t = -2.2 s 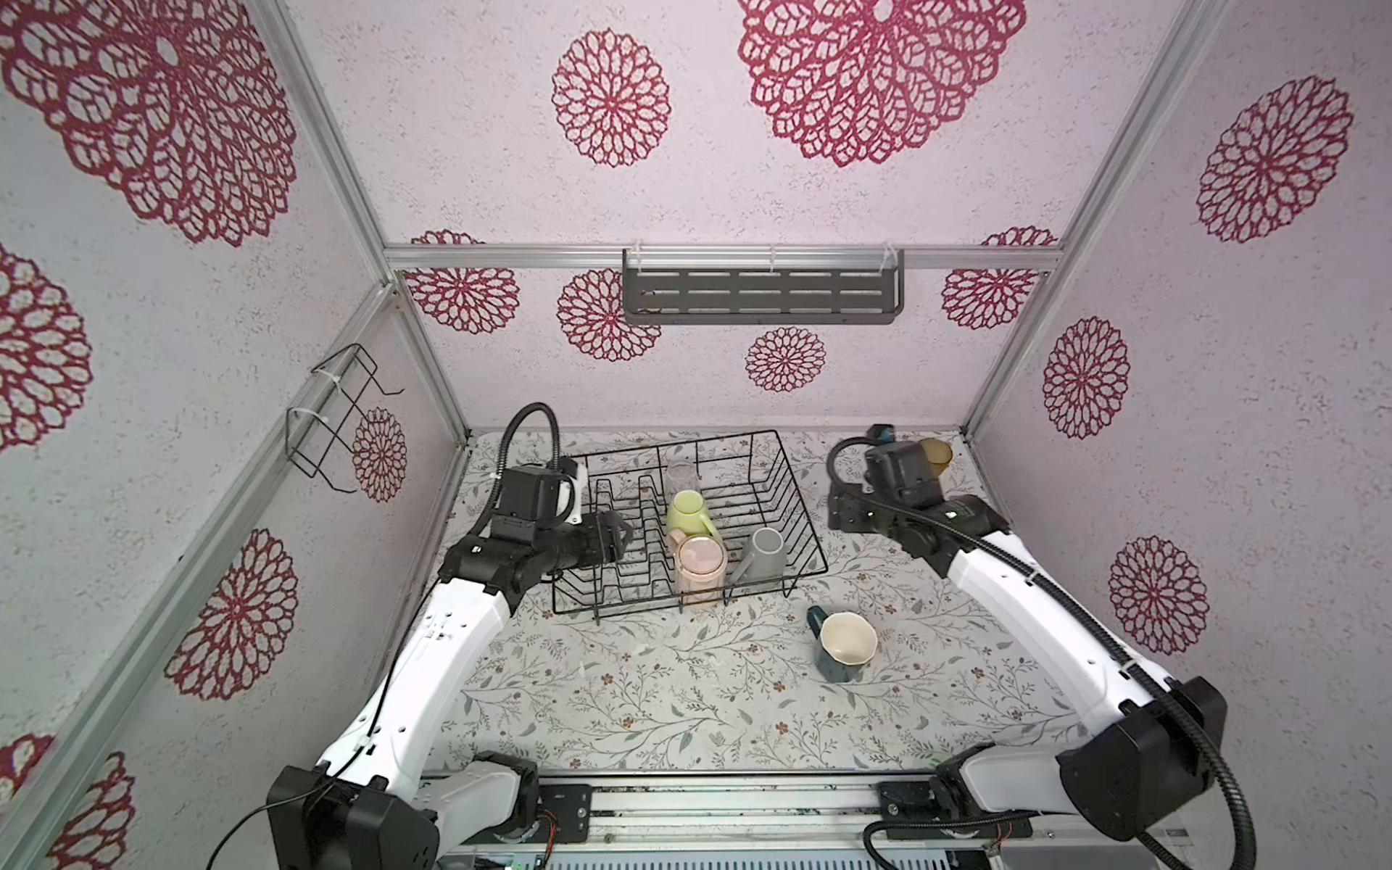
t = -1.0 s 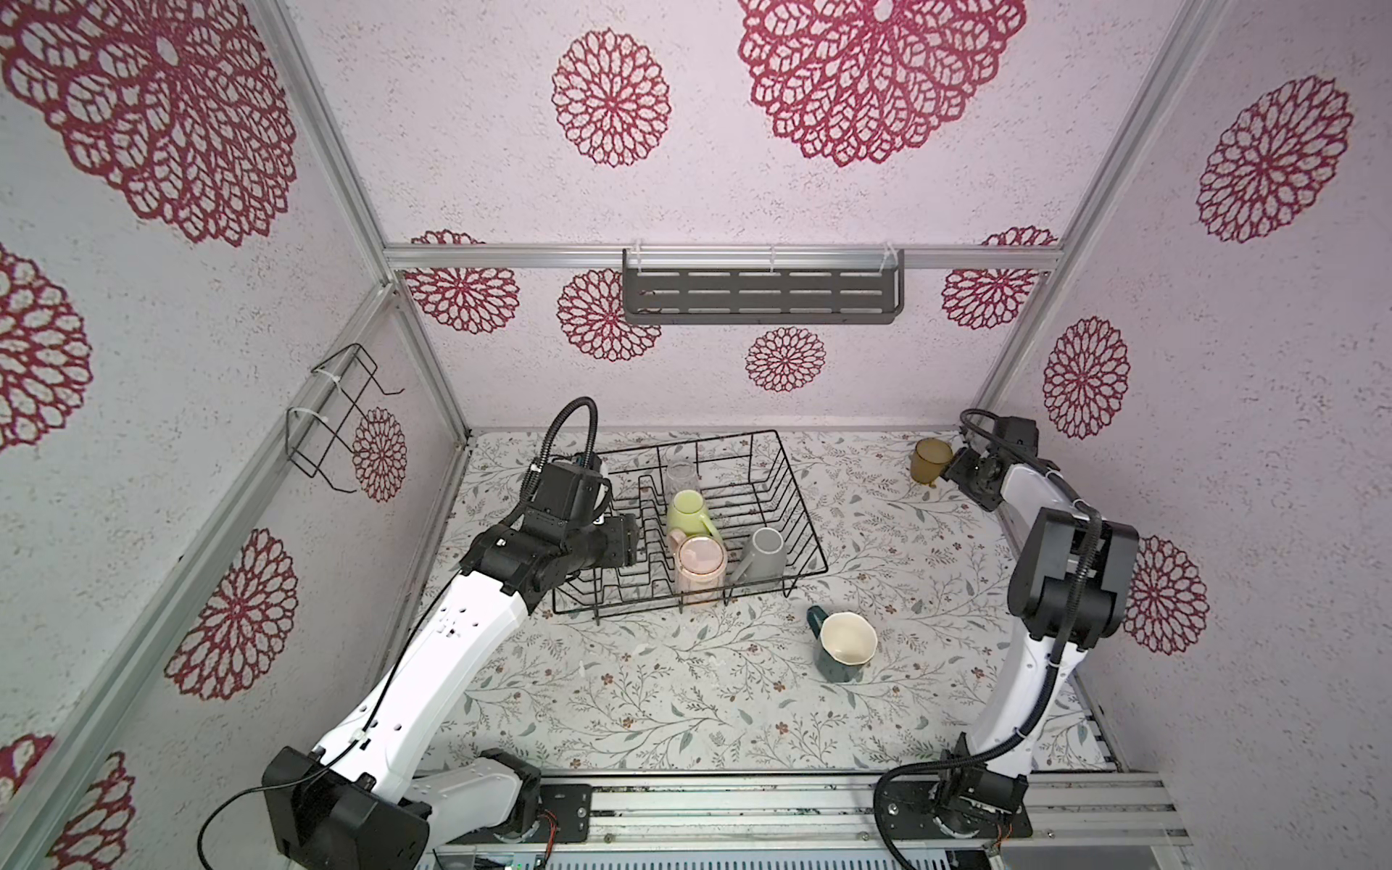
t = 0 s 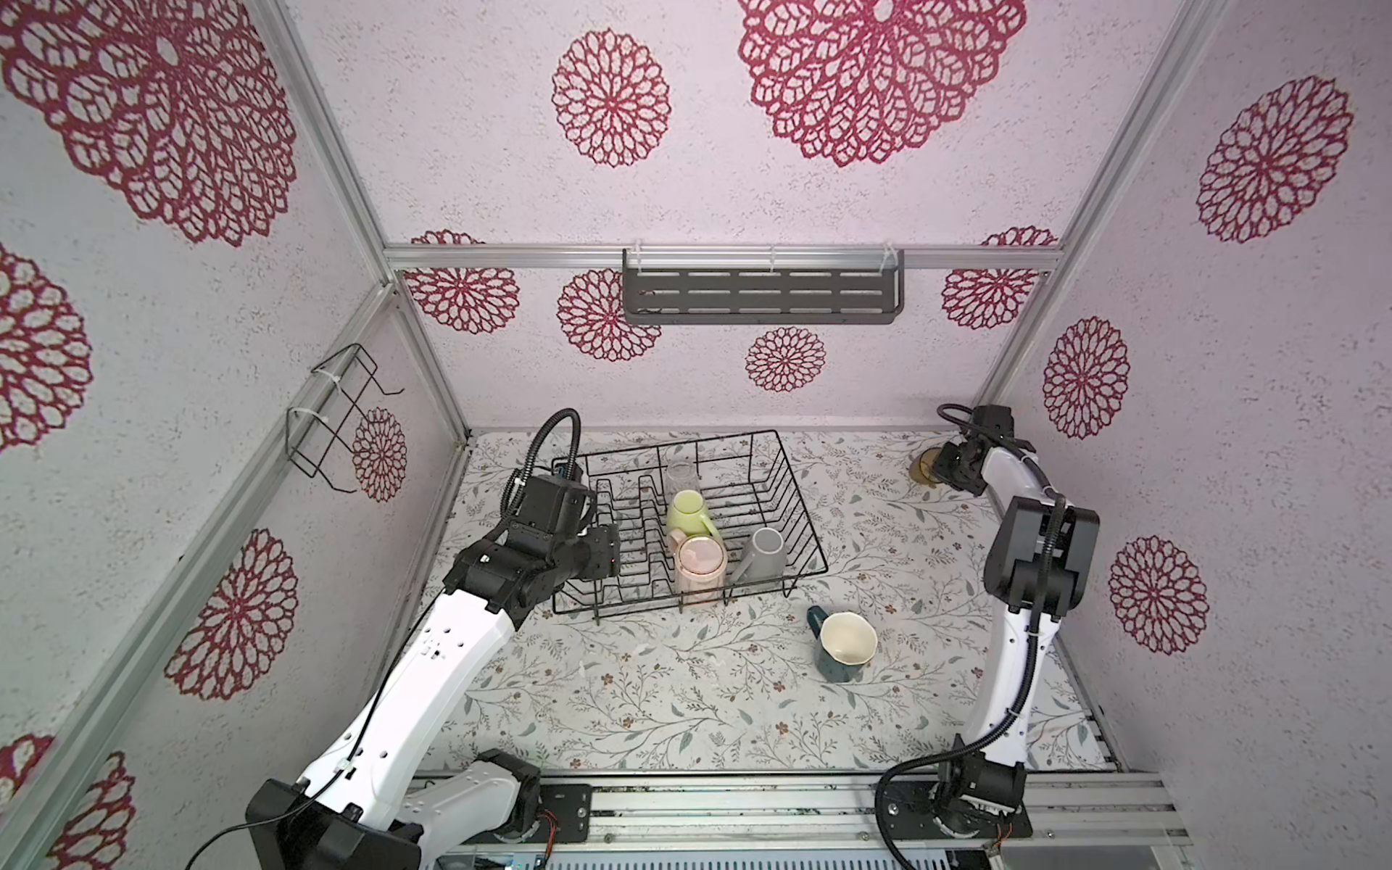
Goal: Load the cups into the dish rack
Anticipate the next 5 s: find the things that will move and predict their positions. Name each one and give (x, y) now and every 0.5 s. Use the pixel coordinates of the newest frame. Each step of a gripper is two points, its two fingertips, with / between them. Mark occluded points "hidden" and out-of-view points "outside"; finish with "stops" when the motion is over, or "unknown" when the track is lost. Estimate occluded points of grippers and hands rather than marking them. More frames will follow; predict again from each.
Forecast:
amber cup: (929, 465) (912, 452) (855, 469) (818, 507) (803, 543) (798, 554) (796, 557) (785, 548) (758, 512) (727, 474) (716, 476)
robot's left gripper: (573, 545)/(617, 543) (598, 546)/(640, 543) (675, 533)/(701, 525) (746, 546)/(760, 539) (780, 561)/(790, 552) (784, 564)/(795, 549) (786, 560)/(796, 545) (784, 554)/(793, 540) (734, 510)/(753, 496) (699, 475)/(732, 467) (700, 471)/(734, 467)
robot's right gripper: (943, 472)/(946, 473) (935, 463)/(938, 464) (884, 445)/(887, 445) (810, 507)/(812, 503) (801, 524)/(803, 518) (799, 528)/(801, 523) (797, 531)/(799, 526) (798, 528)/(805, 512) (813, 513)/(841, 487) (845, 511)/(903, 497) (838, 507)/(892, 506)

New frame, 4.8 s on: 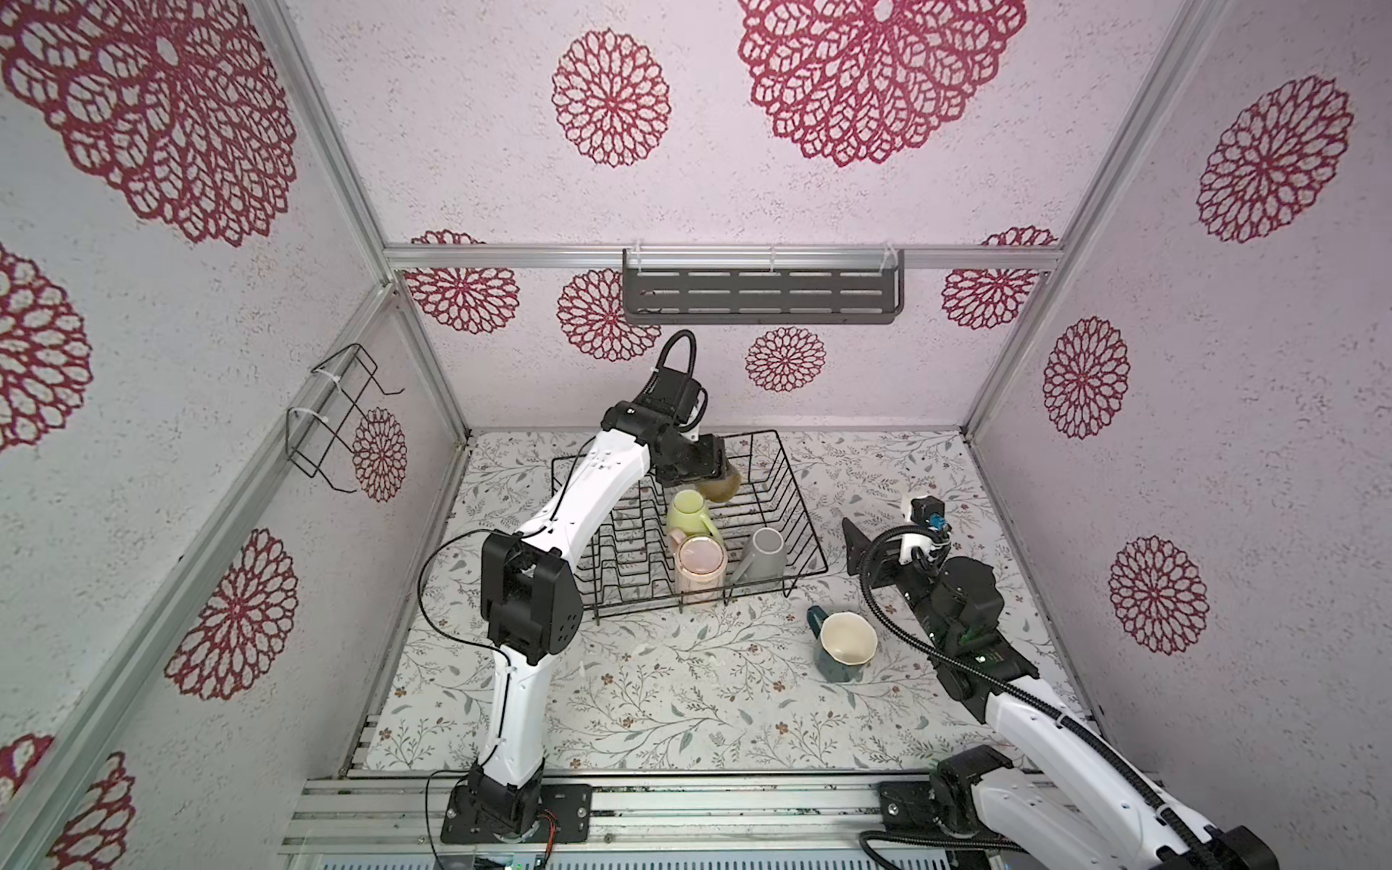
amber cup: (718, 481) (712, 468) (707, 457) (699, 461) (688, 465) (689, 487) (692, 500) stops
black wire dish rack: (685, 524) (685, 524) (685, 524) (663, 526) (619, 532) stops
lime green mug: (689, 515) (689, 515) (689, 515) (671, 520) (631, 528) stops
pink mug: (698, 565) (698, 565) (698, 565) (676, 570) (621, 578) stops
frosted grey cup: (761, 555) (761, 555) (761, 555) (741, 563) (691, 582) stops
robot's left gripper: (696, 477)/(730, 472) (695, 466)/(729, 463) (680, 451)/(717, 447) (672, 456)/(709, 453) (665, 459)/(702, 458) (667, 492)/(701, 492) (675, 492)/(709, 492) (677, 500)/(710, 501) (678, 500)/(712, 500) (674, 502)/(713, 503) (674, 478)/(715, 478)
robot's right gripper: (844, 521)/(901, 510) (817, 496)/(845, 498) (800, 529)/(813, 529) (787, 539)/(792, 539) (737, 574)/(746, 570) (791, 540)/(822, 527) (820, 535)/(856, 524) (822, 534)/(859, 523) (822, 535)/(859, 524) (821, 537)/(859, 526) (826, 542)/(876, 540)

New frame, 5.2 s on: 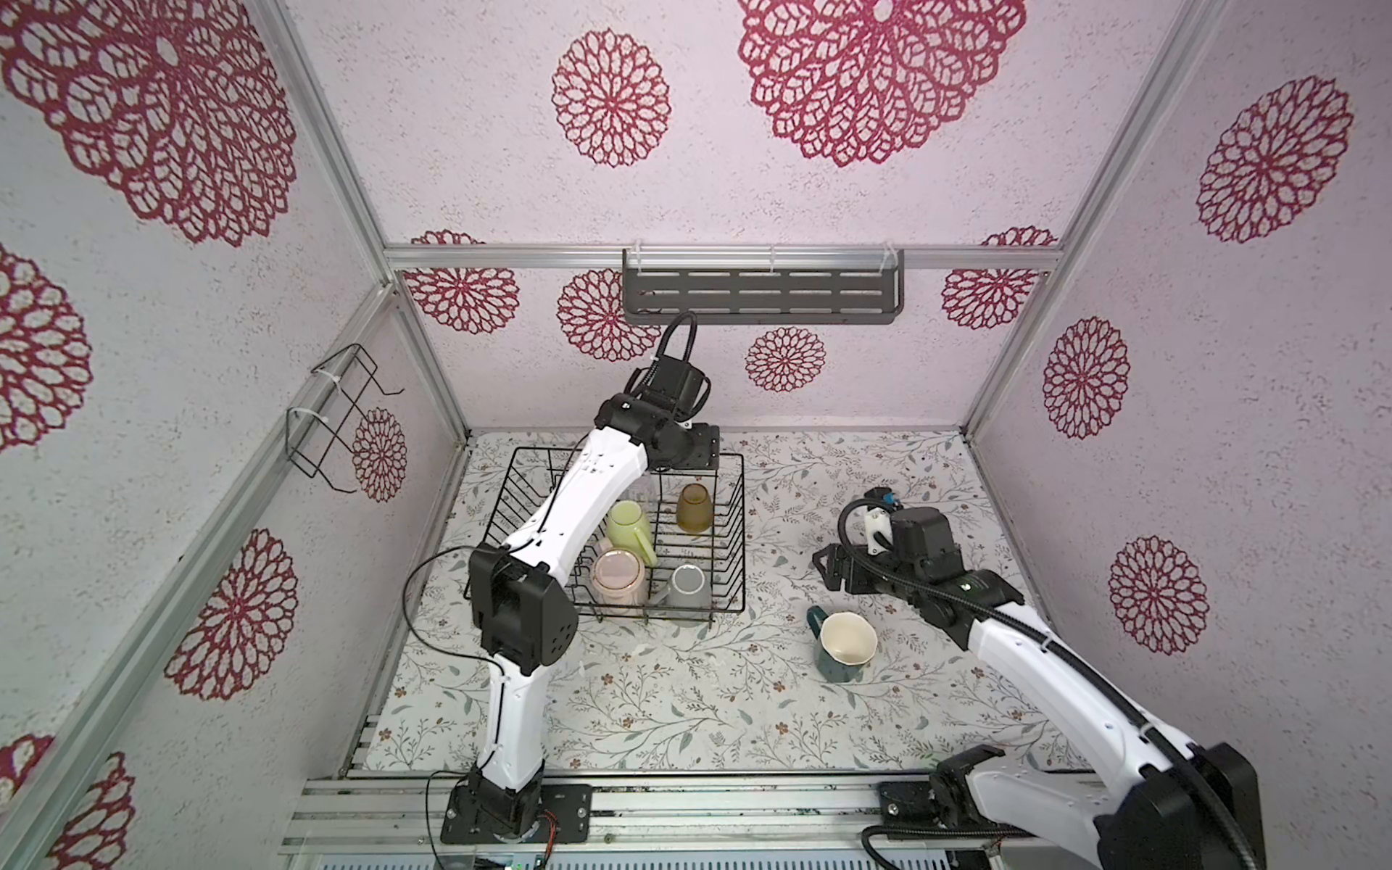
teal mug: (842, 644) (842, 644) (842, 644) (842, 644) (844, 647) (844, 648) (836, 634) (828, 613) (820, 564) (807, 532) (805, 535)
robot's left gripper: (671, 456)/(714, 455) (648, 481)/(695, 480) (621, 510)/(670, 507) (617, 521)/(665, 516) (618, 521)/(667, 515) (617, 523)/(665, 516) (621, 523)/(667, 516) (636, 522)/(679, 515) (689, 524)/(729, 522) (721, 532)/(750, 520) (740, 537)/(763, 517)
robot's right gripper: (814, 559)/(857, 558) (796, 588)/(825, 581) (802, 617)/(822, 608) (809, 618)/(818, 614) (806, 623)/(828, 612) (816, 624)/(824, 620) (806, 607)/(814, 603) (801, 585)/(809, 583) (824, 515)/(832, 515) (825, 485)/(832, 486) (822, 487)/(828, 488)

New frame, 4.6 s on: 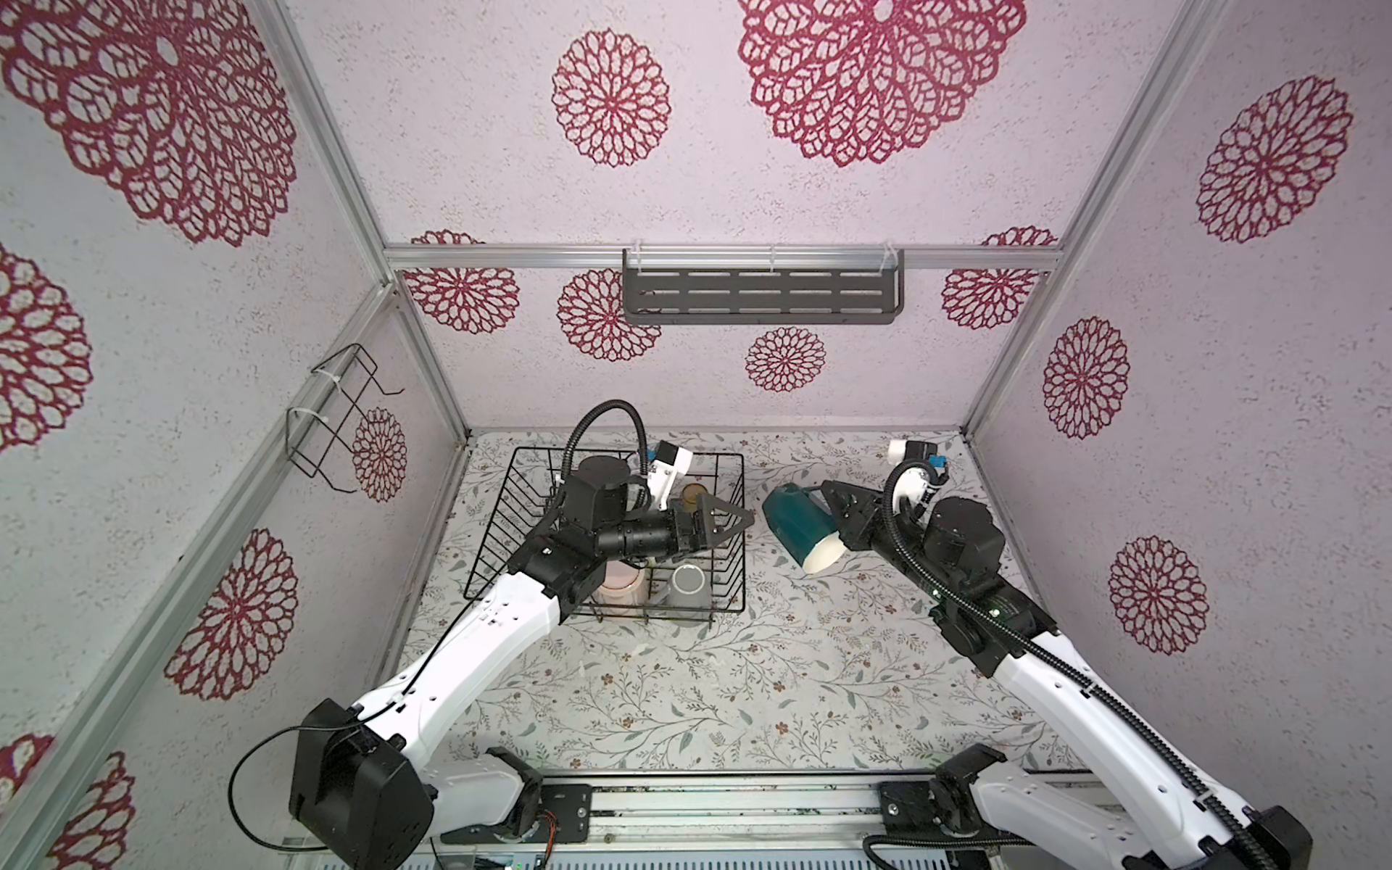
teal mug: (805, 526) (805, 537) (797, 530) (778, 522) (770, 522) (763, 522) (724, 515) (704, 519) (698, 529) stops
robot's left gripper: (724, 533)/(751, 519) (744, 538)/(765, 516) (760, 537)/(775, 514) (766, 533)/(776, 504) (769, 523)/(772, 494) (763, 523)/(766, 494) (723, 522)/(726, 491) (681, 507)/(709, 485) (676, 511)/(719, 514) (679, 511)/(720, 525) (679, 500)/(720, 513)
robot's right gripper: (824, 484)/(830, 484) (820, 490)/(826, 492) (814, 482)/(819, 484) (796, 473)/(800, 476) (782, 470)/(784, 472) (778, 473)/(781, 475) (772, 473)/(785, 479) (798, 462)/(832, 470) (812, 480)/(853, 488) stops

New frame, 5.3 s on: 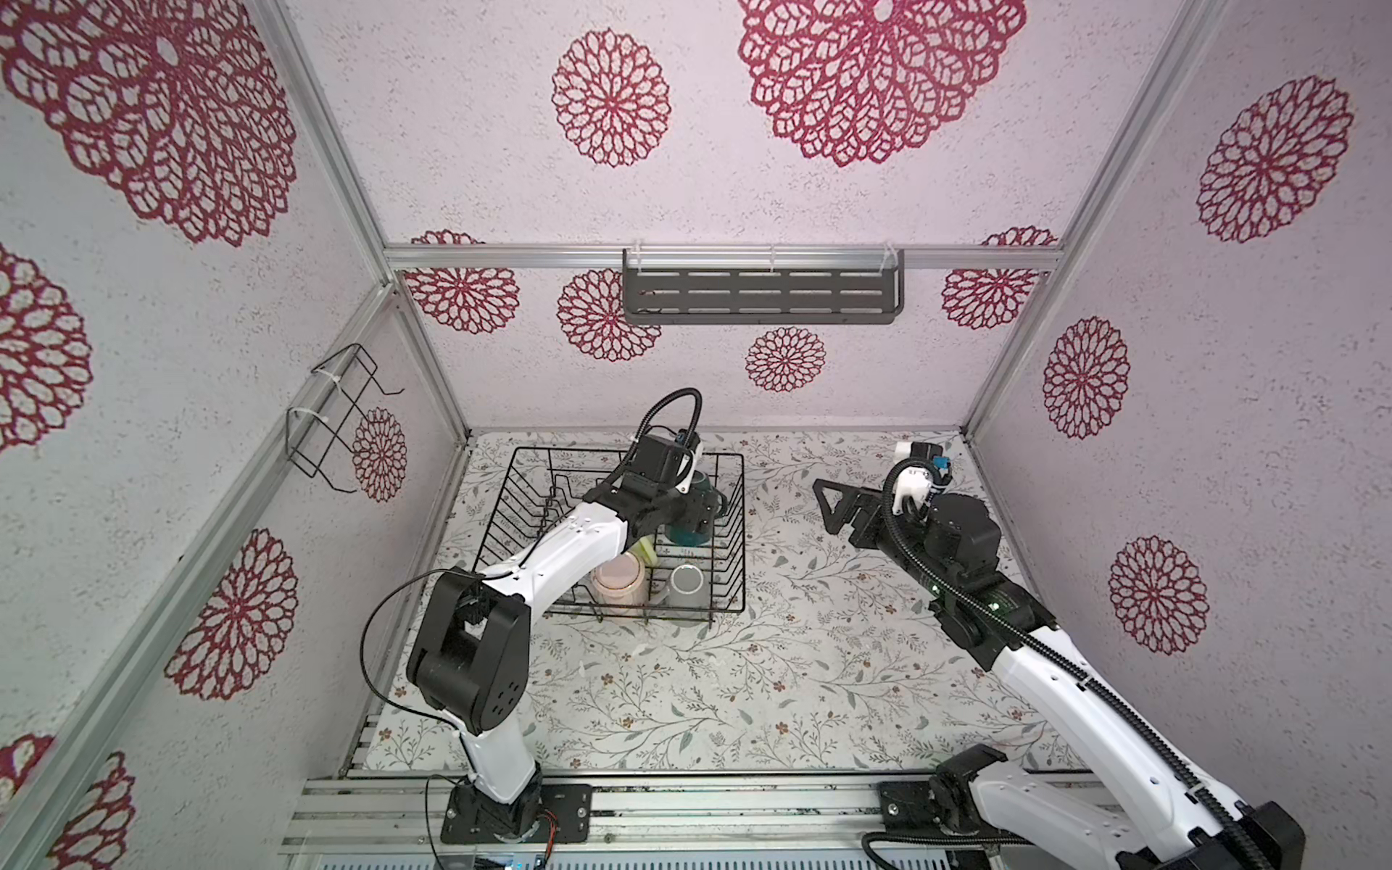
robot's left gripper: (676, 494)/(717, 507) (680, 508)/(718, 521) (679, 511)/(717, 524) (677, 513)/(715, 525) (677, 514)/(715, 526) (677, 514)/(715, 525) (676, 512)/(720, 525) (675, 505)/(719, 518) (654, 490)/(702, 500) (575, 498)/(636, 492) (527, 548)/(591, 536)
robot's right gripper: (817, 483)/(859, 491) (817, 485)/(860, 493) (817, 486)/(860, 495) (816, 488)/(860, 497) (815, 489)/(858, 498) (813, 490)/(856, 499) (812, 491)/(855, 501) (811, 491)/(854, 501) (779, 495)/(820, 499) (733, 547)/(756, 549) (735, 542)/(739, 543)

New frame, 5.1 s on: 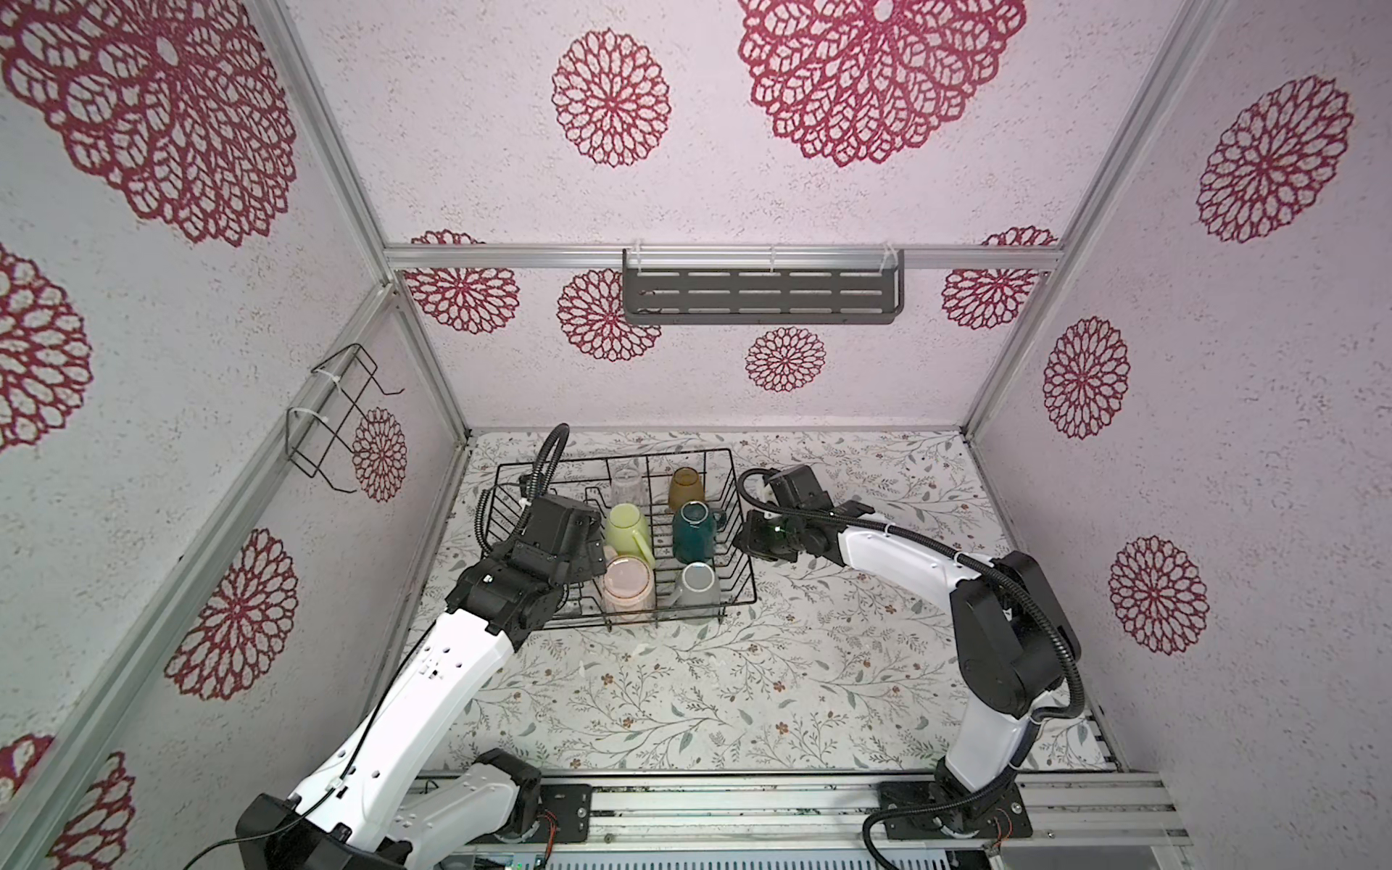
amber cup: (685, 487) (716, 490) (765, 494) (812, 496) stops
teal mug: (694, 531) (722, 534) (769, 538) (816, 539) stops
black wire dish rack: (620, 539) (649, 539) (694, 538) (738, 533) stops
lime green mug: (626, 531) (656, 531) (703, 528) (749, 523) stops
pink mug: (626, 585) (654, 585) (698, 583) (742, 577) stops
frosted grey cup: (696, 587) (724, 591) (768, 594) (812, 594) (818, 594) stops
robot's left gripper: (523, 553)/(586, 539) (522, 553)/(585, 540) (526, 557)/(588, 546) (530, 552)/(591, 538) (520, 572)/(573, 546) (523, 570)/(573, 543) (526, 573)/(574, 545) (527, 575)/(575, 548) (526, 573)/(575, 546) (529, 560)/(579, 537) (504, 550)/(555, 525)
robot's right gripper: (736, 542)/(740, 543) (756, 548)/(760, 549) (822, 555)/(826, 557) (865, 558)/(875, 562) (857, 537)/(896, 547) (800, 578)/(848, 575) (802, 586)/(840, 583) (808, 574)/(843, 571) (806, 571)/(853, 566) (869, 517)/(922, 528) (952, 549)/(1003, 586)

